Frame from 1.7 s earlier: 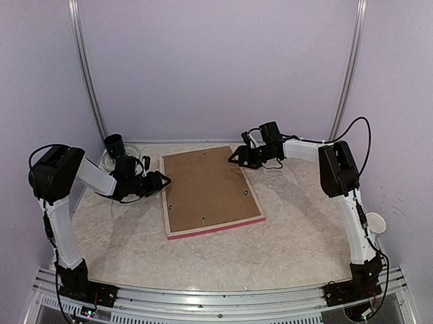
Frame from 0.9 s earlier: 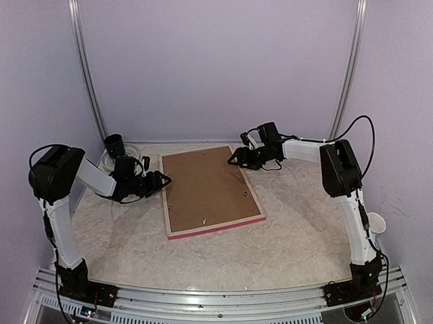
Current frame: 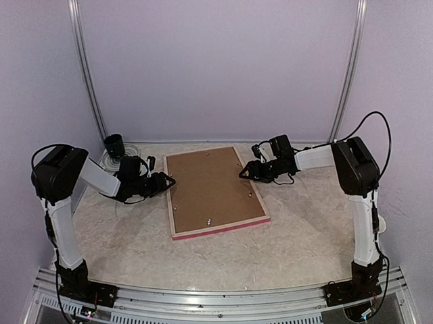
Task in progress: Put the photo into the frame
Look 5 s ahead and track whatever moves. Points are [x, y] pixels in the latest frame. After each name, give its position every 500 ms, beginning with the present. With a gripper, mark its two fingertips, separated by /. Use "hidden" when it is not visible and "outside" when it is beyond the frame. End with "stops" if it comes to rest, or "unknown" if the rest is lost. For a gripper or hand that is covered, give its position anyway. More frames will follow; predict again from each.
wooden picture frame with brown backing: [211, 190] [218, 199] [220, 203] stops
robot's left gripper: [166, 187]/[175, 182] [174, 190]/[184, 186] [172, 200]/[184, 195] [164, 200]/[176, 195] [164, 200]/[176, 195] [163, 199]/[174, 193] [163, 196]/[175, 191] [162, 199]/[175, 193] [162, 202]/[174, 195] [166, 202]/[177, 195] [168, 196]/[181, 191]
robot's right gripper: [239, 176]/[250, 179] [249, 188]/[261, 191] [254, 195]/[270, 198] [259, 179]/[276, 181] [257, 180]/[274, 182] [257, 185]/[274, 188] [258, 180]/[275, 181] [254, 164]/[271, 165] [253, 166]/[270, 167] [253, 174]/[269, 174] [257, 178]/[273, 178]

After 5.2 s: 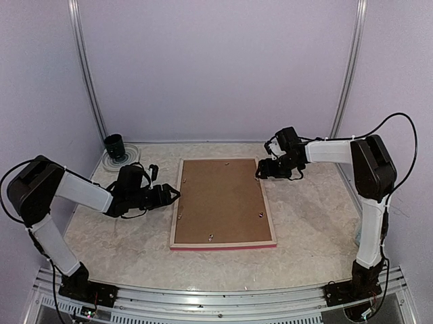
robot's left gripper: [166, 199]/[179, 194] [169, 200]/[183, 195] [173, 197]/[184, 193] [177, 195]/[183, 193] stops

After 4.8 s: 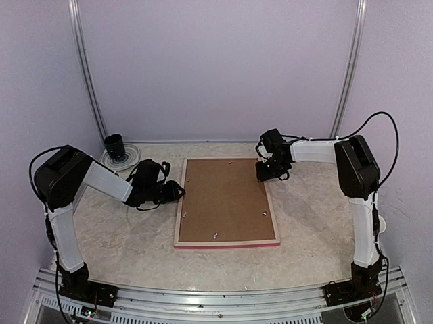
robot's right gripper: [258, 177]/[267, 175] [260, 177]/[268, 175] [262, 176]/[268, 175] [258, 178]/[271, 174] [265, 184]/[279, 181] [262, 208]/[276, 205] [263, 214]/[276, 211] [262, 214]/[276, 211] [263, 212]/[276, 209] [265, 212]/[276, 210] [270, 212]/[279, 209]

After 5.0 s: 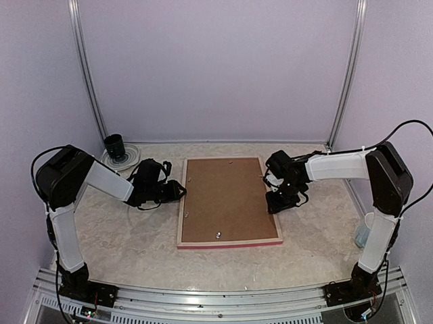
robot's left gripper: [179, 195]/[185, 193] [180, 195]/[186, 193] [180, 195]/[186, 193] [180, 195]/[186, 193] [180, 195]/[187, 193] [174, 200]/[183, 197] [179, 213]/[189, 212] stops
robot's right gripper: [270, 212]/[279, 209] [270, 212]/[278, 209] [268, 213]/[276, 209] [270, 212]/[275, 209] [264, 212]/[278, 206] [260, 201]/[282, 194] [261, 211]/[283, 206] [260, 210]/[281, 205] [262, 213]/[283, 208] stops

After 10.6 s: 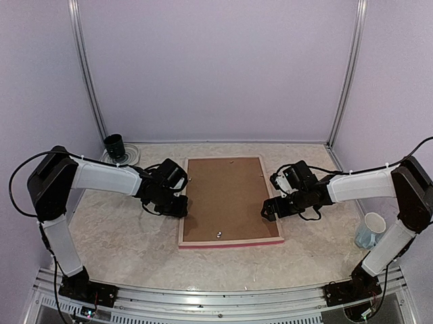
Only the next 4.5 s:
robot's left gripper: [180, 213]/[186, 214] [178, 213]/[187, 214] [173, 195]/[186, 194] [177, 187]/[189, 185] [181, 191]/[191, 190] [184, 193]/[188, 192] stops
robot's right gripper: [262, 214]/[283, 208] [262, 212]/[284, 207] [268, 188]/[288, 186] [268, 198]/[286, 195] [269, 206]/[287, 202] [273, 217]/[293, 212] [275, 217]/[295, 212] [274, 217]/[295, 213] [274, 210]/[295, 205] [272, 208]/[293, 202]

